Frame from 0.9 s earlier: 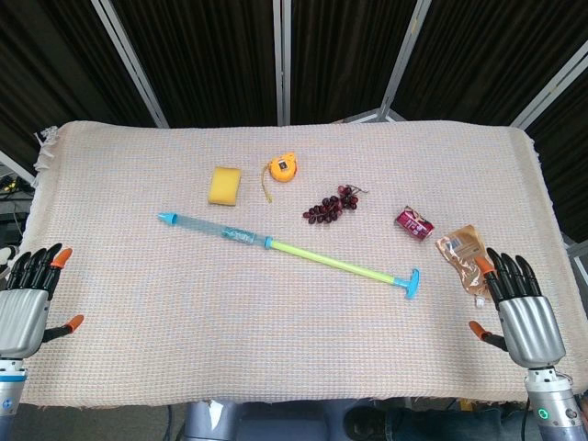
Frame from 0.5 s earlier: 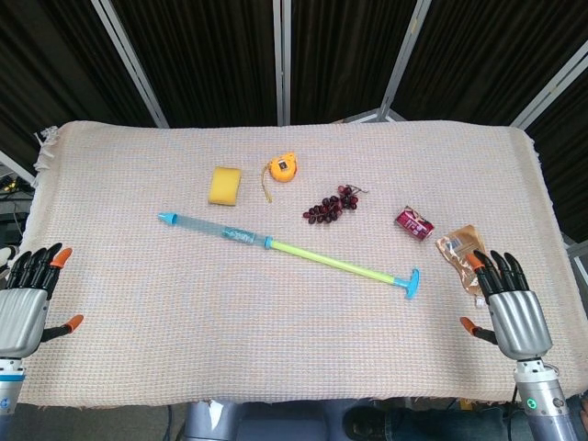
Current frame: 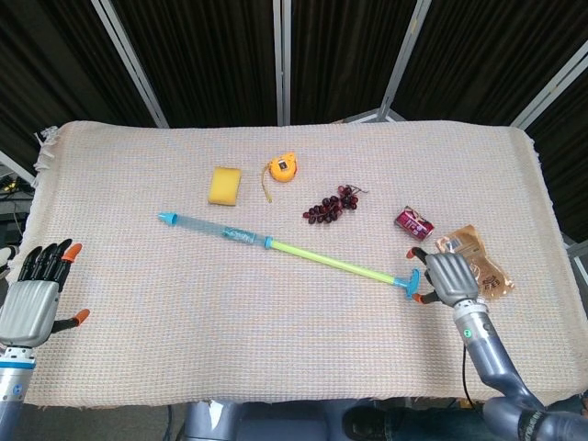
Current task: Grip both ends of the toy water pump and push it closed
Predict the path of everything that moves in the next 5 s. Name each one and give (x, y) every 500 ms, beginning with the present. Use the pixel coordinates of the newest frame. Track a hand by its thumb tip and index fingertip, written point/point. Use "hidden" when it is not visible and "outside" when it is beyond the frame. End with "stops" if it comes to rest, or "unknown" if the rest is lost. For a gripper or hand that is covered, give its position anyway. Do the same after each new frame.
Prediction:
left robot hand: (87, 311)/(80, 245) (90, 311)/(84, 246) (91, 312)/(86, 247) (92, 312)/(86, 247) (96, 306)/(94, 241) (138, 264)/(149, 219) (165, 251)/(173, 220) (185, 245)/(191, 223) (192, 242)/(197, 226) (194, 239)/(198, 226) (203, 236)/(207, 223)
right robot hand: (413, 296)/(408, 256) (395, 290)/(392, 267) (396, 289)/(393, 271) (396, 289)/(393, 273) (397, 288)/(394, 274) (398, 285)/(395, 271) (401, 282)/(399, 268) (405, 279)/(403, 266) (408, 276)/(406, 264) (409, 274)/(406, 262) (388, 268)/(386, 256)

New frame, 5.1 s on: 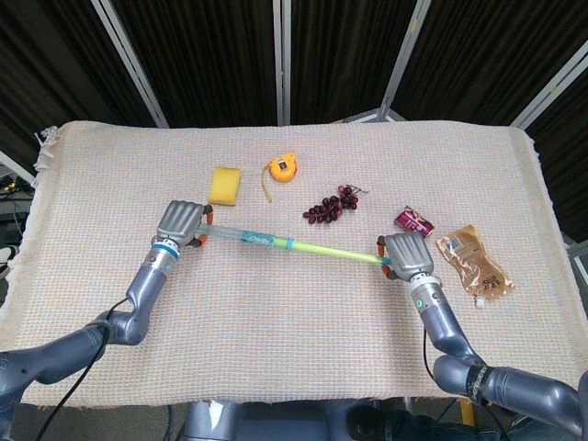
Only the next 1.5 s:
blue and green toy water pump: (290, 244) (287, 244) (288, 245) (291, 256)
left robot hand: (205, 236)/(210, 222) (226, 241)/(231, 228) (233, 245)/(238, 231) (211, 238)/(221, 198)
right robot hand: (383, 266)/(381, 255) (356, 262)/(353, 249) (349, 261)/(347, 248) (378, 272)/(368, 222)

